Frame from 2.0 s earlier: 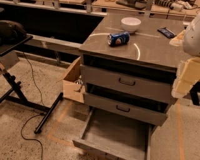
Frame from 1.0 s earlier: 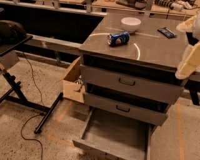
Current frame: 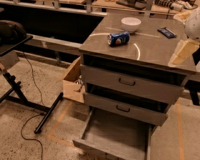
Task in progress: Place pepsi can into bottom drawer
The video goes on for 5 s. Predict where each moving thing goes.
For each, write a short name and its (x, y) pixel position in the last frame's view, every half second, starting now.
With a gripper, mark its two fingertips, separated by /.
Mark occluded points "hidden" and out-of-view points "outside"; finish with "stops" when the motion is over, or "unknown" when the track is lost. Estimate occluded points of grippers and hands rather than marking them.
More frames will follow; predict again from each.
robot gripper: (174, 17)/(171, 65) (173, 17)/(168, 65) (170, 16)/(162, 61) (166, 14)/(157, 58) (162, 13)/(155, 56) (158, 13)/(152, 55) (153, 14)/(150, 54) (148, 12)/(146, 52) (146, 11)/(145, 49) (142, 8)/(143, 46) (139, 8)/(141, 45)

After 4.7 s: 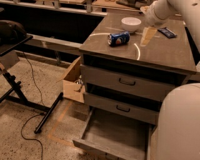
robot gripper: (141, 8)/(142, 45) (138, 9)/(141, 45) (133, 9)/(139, 45) (129, 11)/(135, 45) (125, 12)/(133, 46) (123, 13)/(130, 46) (121, 14)/(127, 47) (120, 16)/(126, 48) (118, 17)/(124, 49) (118, 18)/(124, 50) (117, 20)/(124, 50)

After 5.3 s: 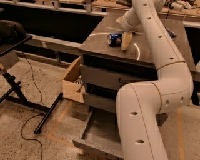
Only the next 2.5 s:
blue pepsi can: (119, 39) (117, 36) (117, 37) (114, 32) (111, 30) (114, 31)
robot gripper: (117, 21)/(123, 50) (116, 29)/(119, 42) (115, 31)/(118, 41) (122, 25)/(123, 29) (130, 16)/(131, 18) (132, 12)/(133, 14)

